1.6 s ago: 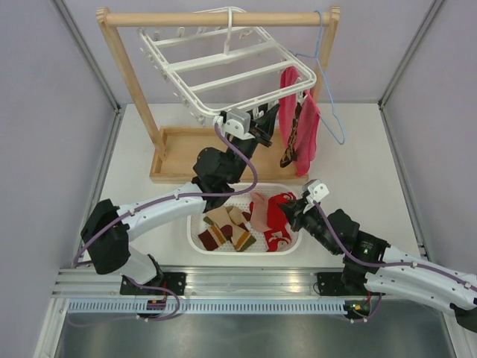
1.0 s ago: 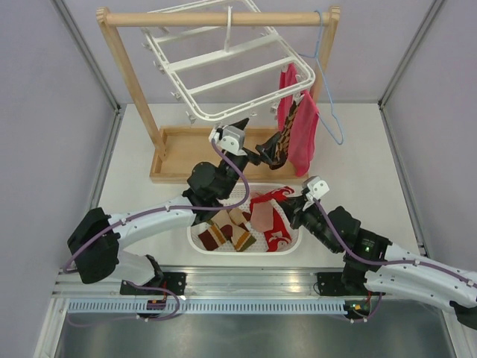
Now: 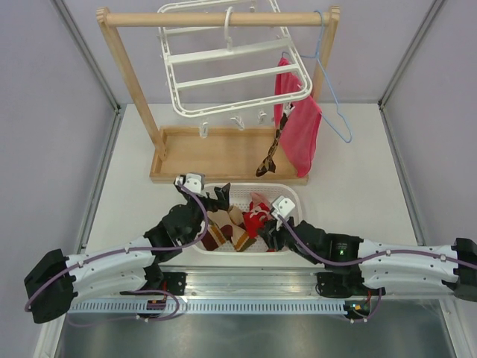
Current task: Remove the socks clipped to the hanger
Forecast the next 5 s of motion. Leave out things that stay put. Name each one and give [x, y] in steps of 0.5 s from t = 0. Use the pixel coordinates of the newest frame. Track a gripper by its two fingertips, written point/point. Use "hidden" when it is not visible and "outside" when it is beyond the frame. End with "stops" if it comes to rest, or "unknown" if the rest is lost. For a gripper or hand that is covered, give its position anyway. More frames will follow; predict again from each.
brown argyle sock: [273, 148] [271, 147] [272, 145] [288, 149] [287, 150] [292, 151] stops
robot's left gripper: [202, 178]/[229, 183] [201, 180]/[227, 184] [235, 163]/[261, 170] [255, 151]/[279, 161] [279, 157]/[279, 157] [292, 163]/[292, 163] [294, 169]/[294, 169] [297, 172]/[297, 172] [298, 174]/[298, 174] [303, 180]/[303, 180] [298, 171]/[298, 171]
robot's right gripper: [256, 230]/[263, 222] [255, 225]/[278, 210] [284, 194]/[308, 189] [287, 197]/[310, 191] [287, 198]/[309, 191] [282, 196]/[305, 188] [278, 192]/[301, 182] [281, 188]/[304, 178] [282, 186]/[298, 180] [297, 181]/[297, 181] [287, 195]/[304, 187]

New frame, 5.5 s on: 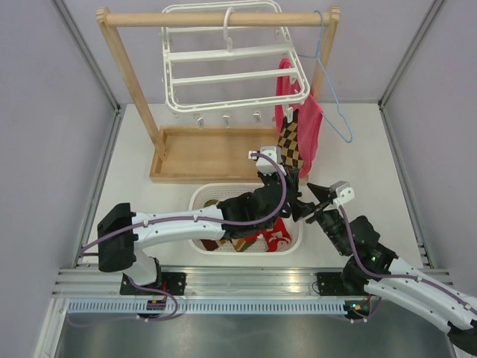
brown argyle sock: [290, 149] [295, 152] [299, 158] stops
robot's left gripper: [297, 169]/[297, 169] [300, 173]/[300, 173] [284, 179]/[310, 177] [283, 167]/[309, 173] [278, 137]/[297, 149] [291, 124]/[312, 136] [289, 108]/[316, 118] [287, 99]/[308, 106] [292, 103]/[305, 106] [296, 103]/[303, 105] [292, 101]/[299, 103]
robot's right gripper: [286, 194]/[306, 183] [300, 181]/[305, 179] [308, 178]/[308, 178] [309, 183]/[309, 183] [309, 183]/[309, 183] [307, 184]/[307, 184] stops

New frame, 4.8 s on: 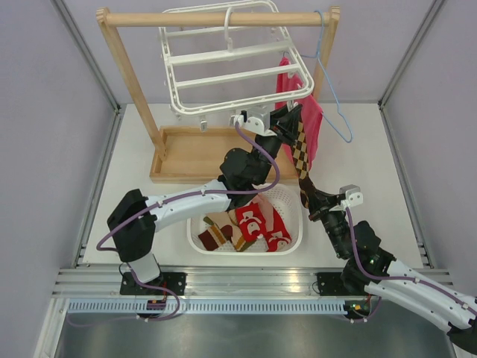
brown argyle sock: [300, 160] [299, 161] [296, 164] [296, 183] [300, 202] [292, 200] [266, 206] [250, 220] [242, 227] stops
robot's left gripper: [294, 102]/[301, 104] [283, 98]/[305, 104] [284, 99]/[301, 102] [293, 101]/[293, 101] [278, 109]/[309, 119] [251, 154]/[278, 166] [179, 172]/[206, 171] [173, 186]/[198, 183] [172, 186]/[198, 184] [167, 186]/[193, 183] [157, 189]/[181, 181]
robot's right gripper: [306, 186]/[306, 186] [306, 186]/[306, 186] [306, 186]/[306, 186] [306, 186]/[306, 186] [307, 185]/[307, 185] [301, 177]/[301, 177] [263, 192]/[263, 192] [250, 206]/[253, 204] [249, 205]/[274, 193] [317, 169]/[343, 174] [336, 169]/[359, 178]

